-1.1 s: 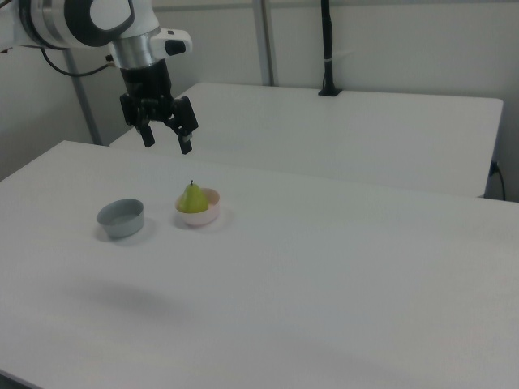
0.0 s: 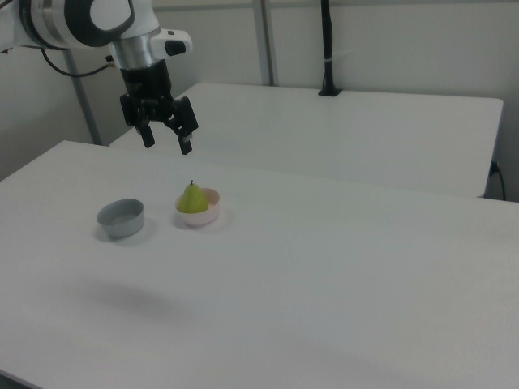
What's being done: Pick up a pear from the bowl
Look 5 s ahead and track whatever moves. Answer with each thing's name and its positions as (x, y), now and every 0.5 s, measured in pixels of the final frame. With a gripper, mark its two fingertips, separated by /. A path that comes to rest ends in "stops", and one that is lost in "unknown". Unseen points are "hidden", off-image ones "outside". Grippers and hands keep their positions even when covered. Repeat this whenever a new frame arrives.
green pear: (193, 201) (193, 201) (193, 201) (193, 201) (193, 201) (193, 201) (193, 201) (194, 200) (196, 193) (202, 177) (212, 169)
gripper: (187, 152)/(153, 146) (186, 153)/(152, 148) (188, 162)/(155, 158) (198, 176)/(167, 171) (204, 193)/(175, 188) (208, 200)/(180, 195) (209, 207)/(183, 202) (207, 207)/(186, 204) (207, 199)/(186, 196) (198, 171)/(177, 167) (236, 177)/(215, 172)

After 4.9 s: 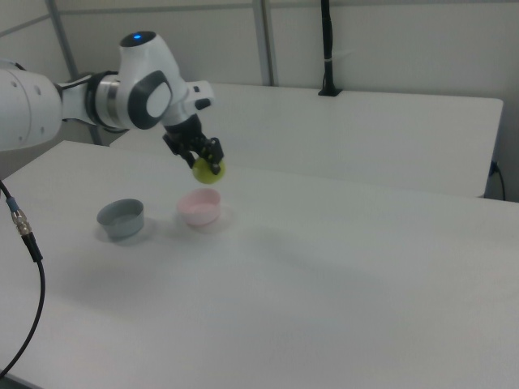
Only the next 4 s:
green pear: (207, 165) (230, 180) (253, 195) (276, 209) stops
gripper: (218, 172)/(197, 167) (270, 187)/(248, 183) (282, 204)/(261, 199) (285, 214)/(263, 210) (284, 200)/(254, 194) (249, 173)/(217, 167) (196, 150)/(160, 145) (182, 151)/(148, 144) unknown

